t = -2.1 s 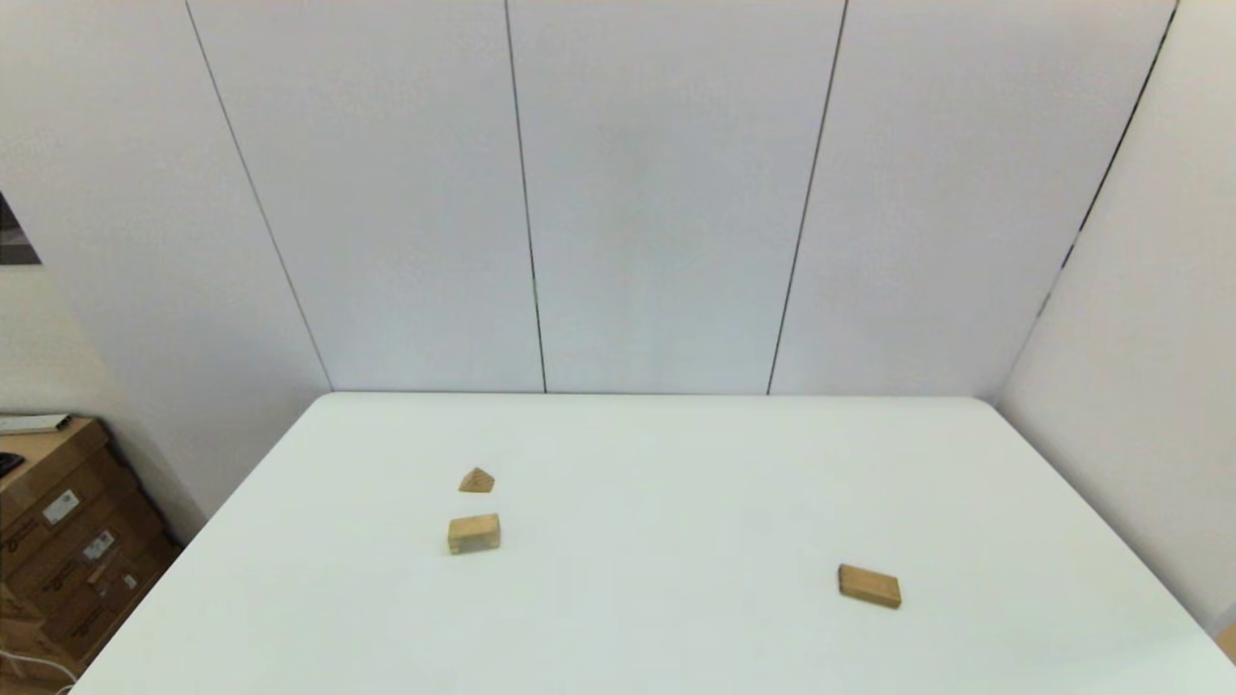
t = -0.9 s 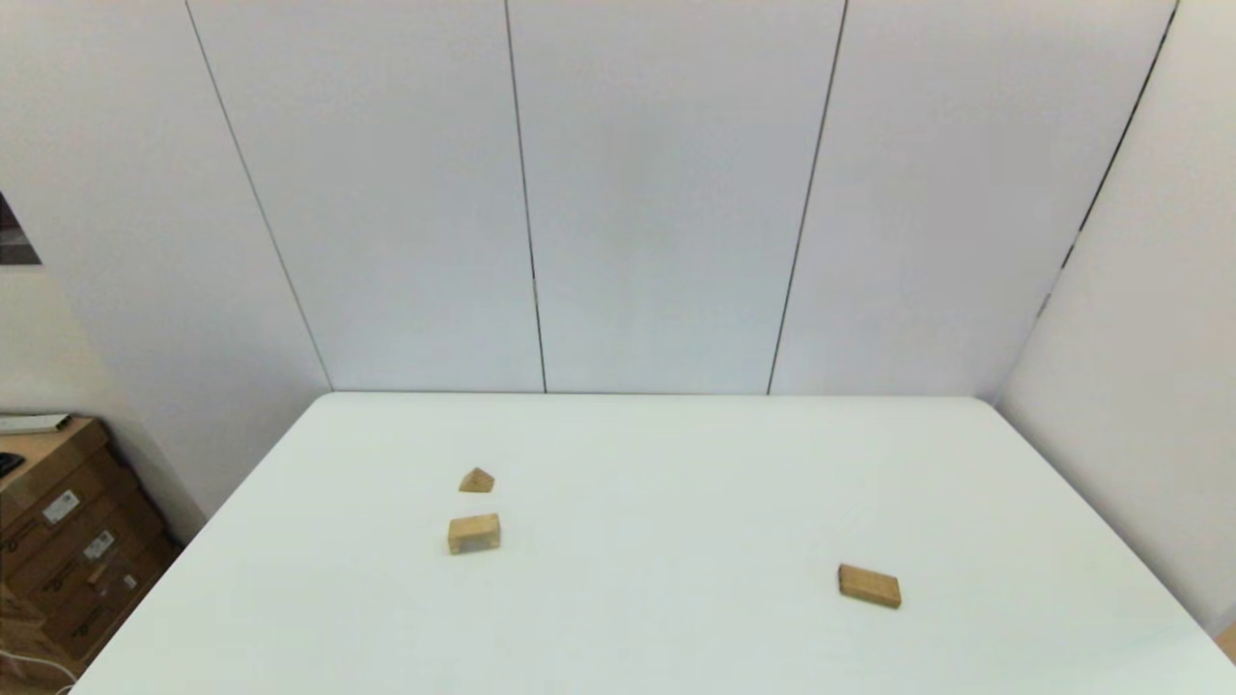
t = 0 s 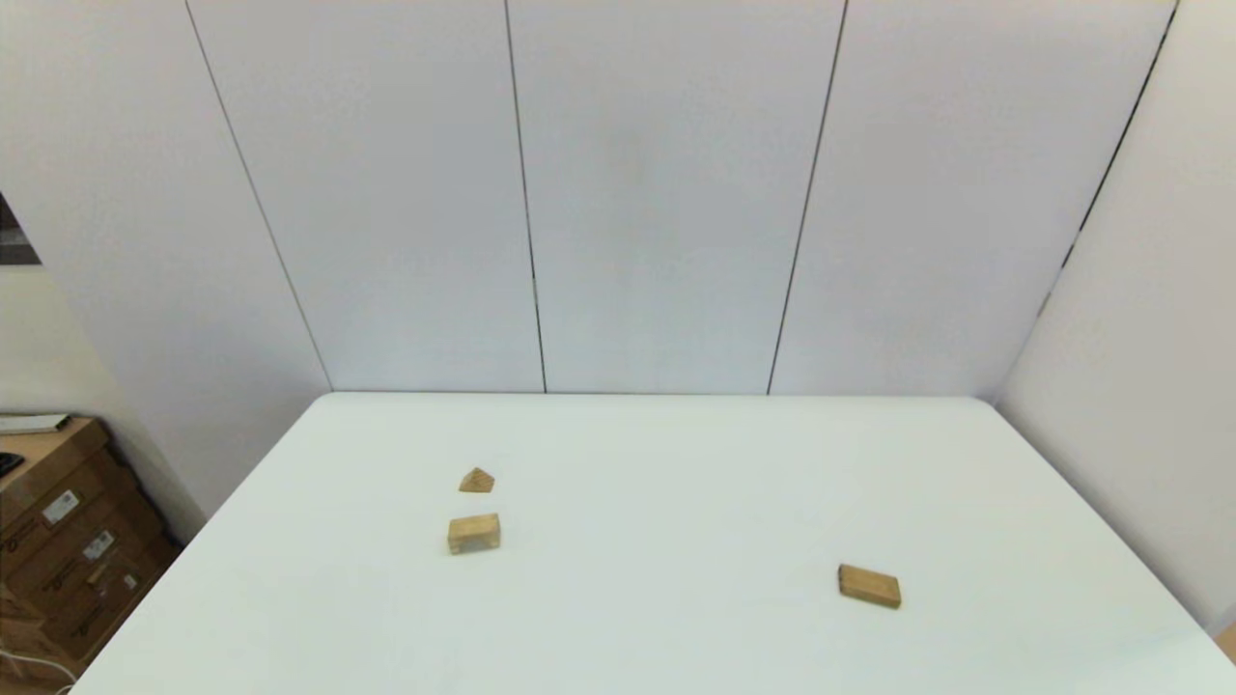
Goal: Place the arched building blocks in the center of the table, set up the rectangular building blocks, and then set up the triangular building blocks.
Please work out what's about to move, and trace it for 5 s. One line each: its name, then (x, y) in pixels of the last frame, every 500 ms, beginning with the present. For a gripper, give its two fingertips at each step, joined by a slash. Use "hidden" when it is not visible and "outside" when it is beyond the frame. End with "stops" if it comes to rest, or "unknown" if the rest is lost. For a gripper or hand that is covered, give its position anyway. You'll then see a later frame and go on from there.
robot's left gripper: outside outside (52, 574)/(175, 620) (249, 502)/(330, 548) (347, 476)/(401, 530) (371, 469)/(392, 538) (425, 479)/(429, 552) (473, 493)/(474, 565) (484, 496)/(485, 564) (475, 494)/(472, 562) (478, 492)/(471, 560)

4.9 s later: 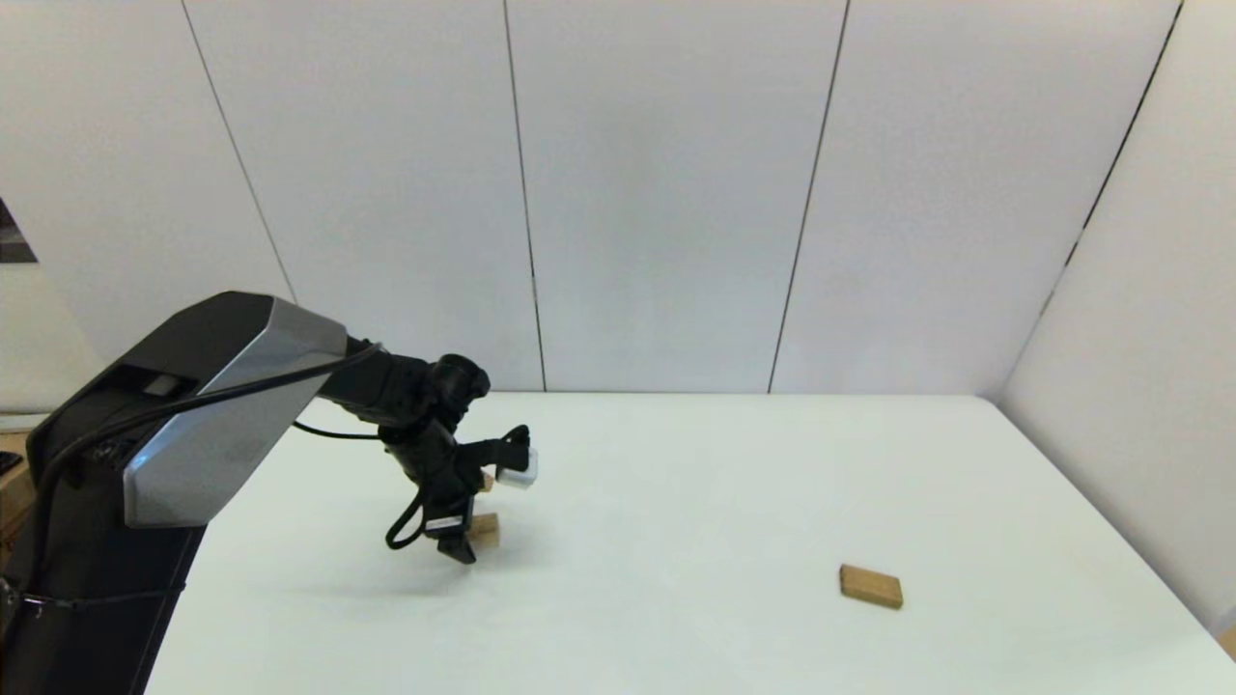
arched wooden block: (473, 533) (473, 533) (498, 530) (530, 527) (562, 524) (593, 537) (625, 554) (637, 559) stops
robot's left gripper: (478, 491)/(472, 559) (478, 495)/(472, 563) (475, 518)/(473, 538) (493, 514)/(491, 532) (553, 512)/(551, 531) (610, 527)/(608, 546) (629, 542)/(628, 561) (629, 551)/(629, 570) (642, 548)/(642, 567) stops

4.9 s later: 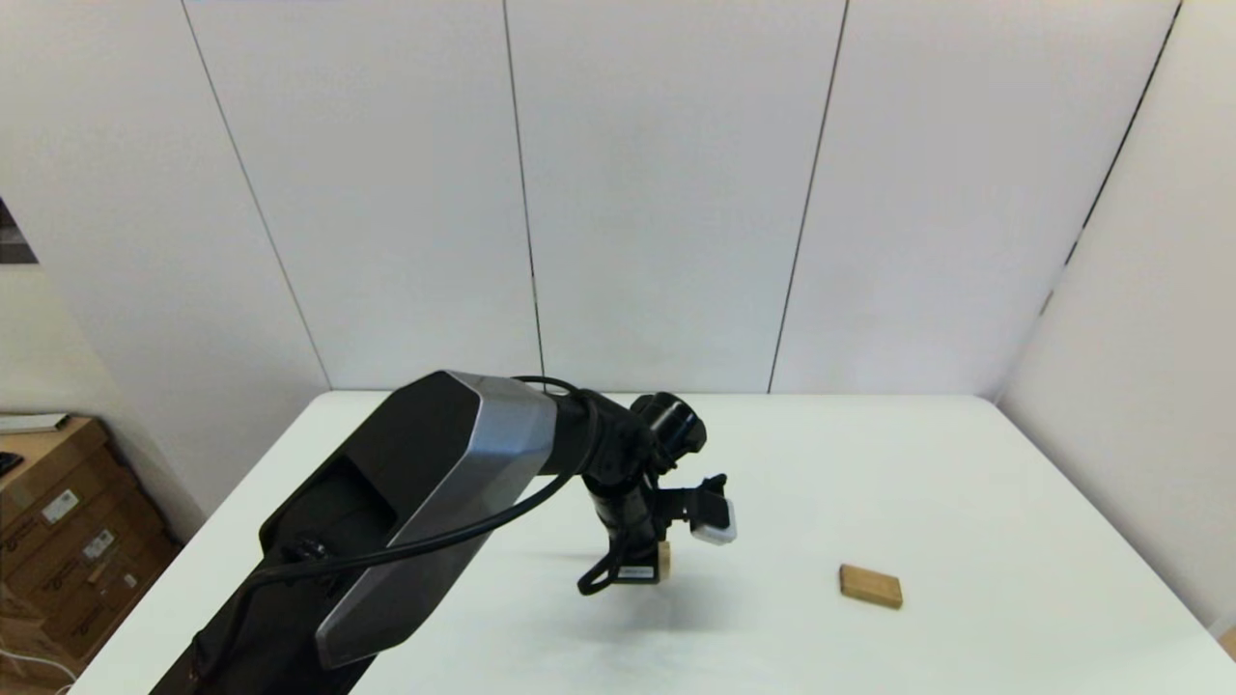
robot's left gripper: (640, 546)/(640, 566) (640, 547)/(640, 566) (641, 533)/(641, 581) (625, 474)/(629, 542) (503, 390)/(517, 467) (153, 271)/(226, 374) outside outside outside outside outside

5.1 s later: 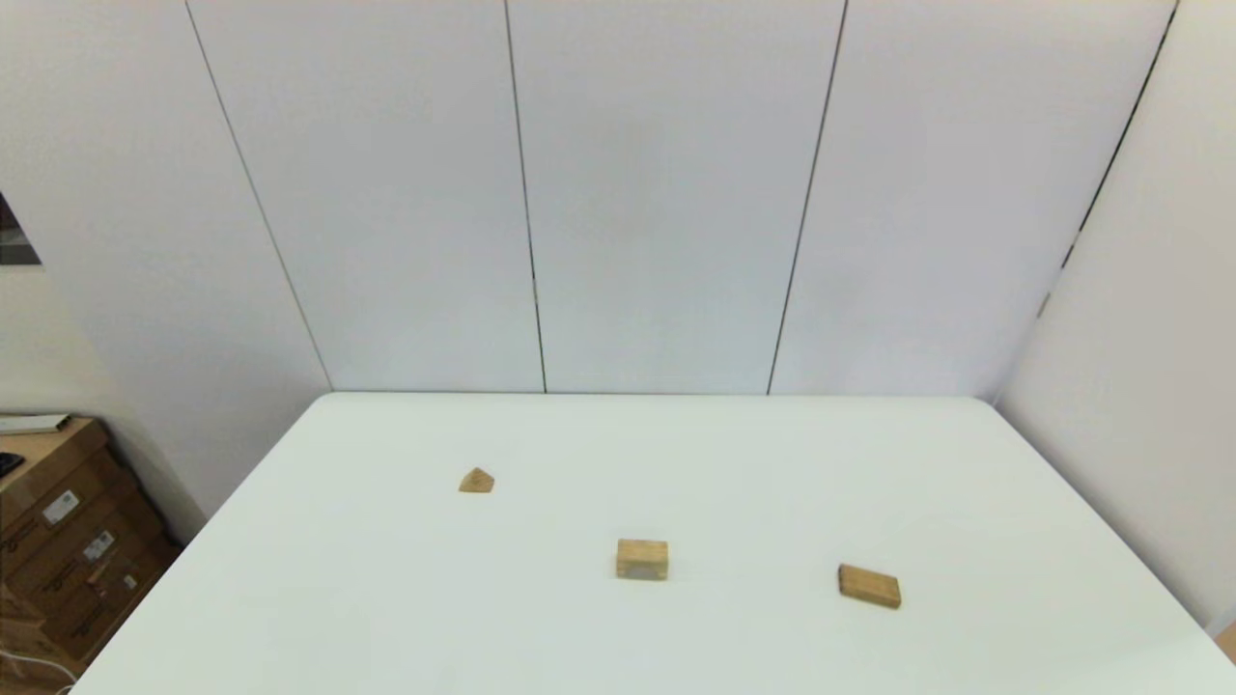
robot's right gripper: outside outside outside outside outside outside outside/(1218, 678) (963, 562)/(1063, 558) (879, 519)/(959, 510) (898, 599)/(925, 529) (907, 622)/(892, 535)

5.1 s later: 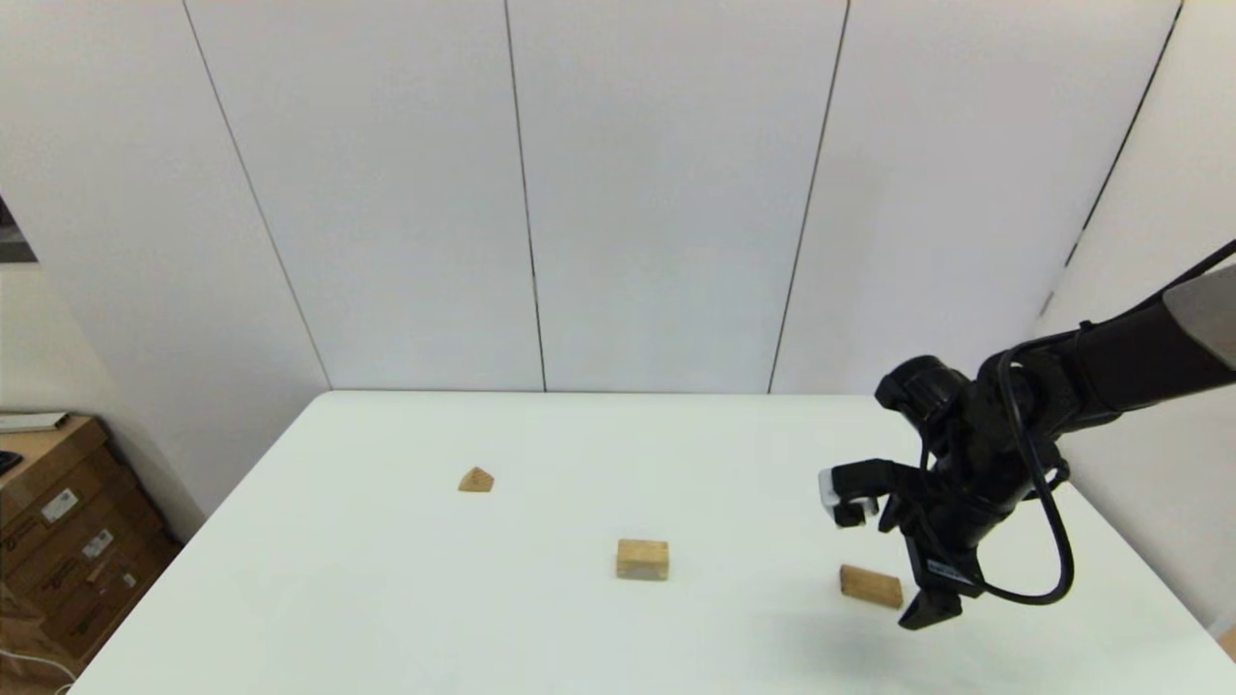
flat rectangular wooden block: (869, 585) (869, 585) (869, 585) (869, 585) (869, 586) (869, 586) (863, 575) (813, 546) (750, 545) (687, 543) (651, 541)
robot's right gripper: (906, 622)/(888, 535) (887, 620)/(871, 539) (882, 622)/(868, 546) (878, 628)/(866, 554) (873, 626)/(862, 552) (873, 605)/(868, 569) (870, 589)/(868, 572) (820, 560)/(819, 543) (727, 557)/(729, 539) (662, 547)/(667, 529) (654, 559)/(657, 542)

